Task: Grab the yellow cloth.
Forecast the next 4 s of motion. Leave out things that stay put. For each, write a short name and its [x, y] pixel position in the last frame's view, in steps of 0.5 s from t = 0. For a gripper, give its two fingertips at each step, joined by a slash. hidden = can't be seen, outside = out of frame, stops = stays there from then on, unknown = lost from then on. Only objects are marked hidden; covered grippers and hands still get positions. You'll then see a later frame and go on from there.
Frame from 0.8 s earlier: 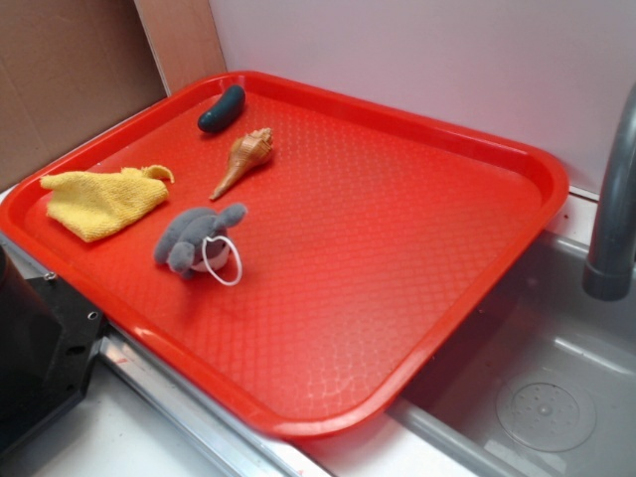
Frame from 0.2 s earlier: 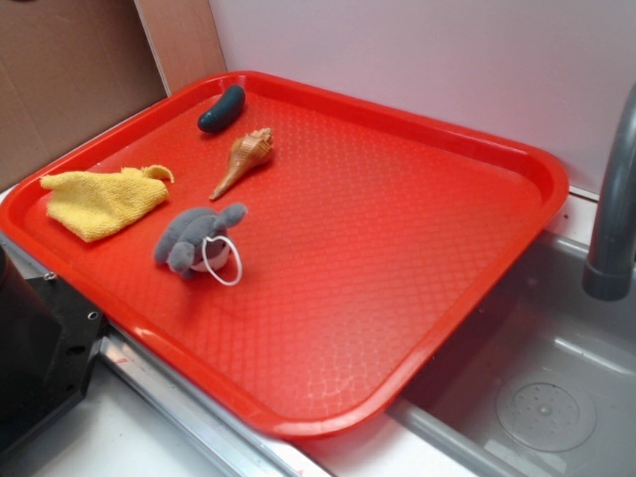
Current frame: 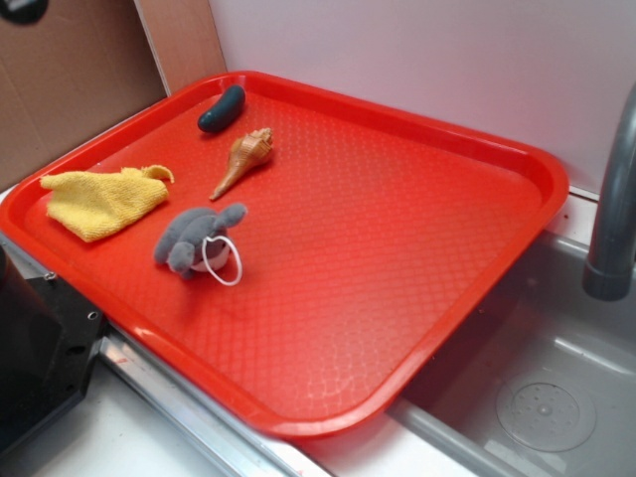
yellow cloth: [104, 201] [104, 201] [104, 201] [103, 201] [96, 202] [90, 199] [86, 183] [102, 75] [111, 10]
robot's right gripper: outside/[29, 8] outside/[17, 86] [46, 117]/[87, 143] [111, 167]/[142, 196] [101, 186]/[126, 211] [107, 193]/[122, 204] [112, 173]/[124, 180] [125, 69]/[142, 73] outside

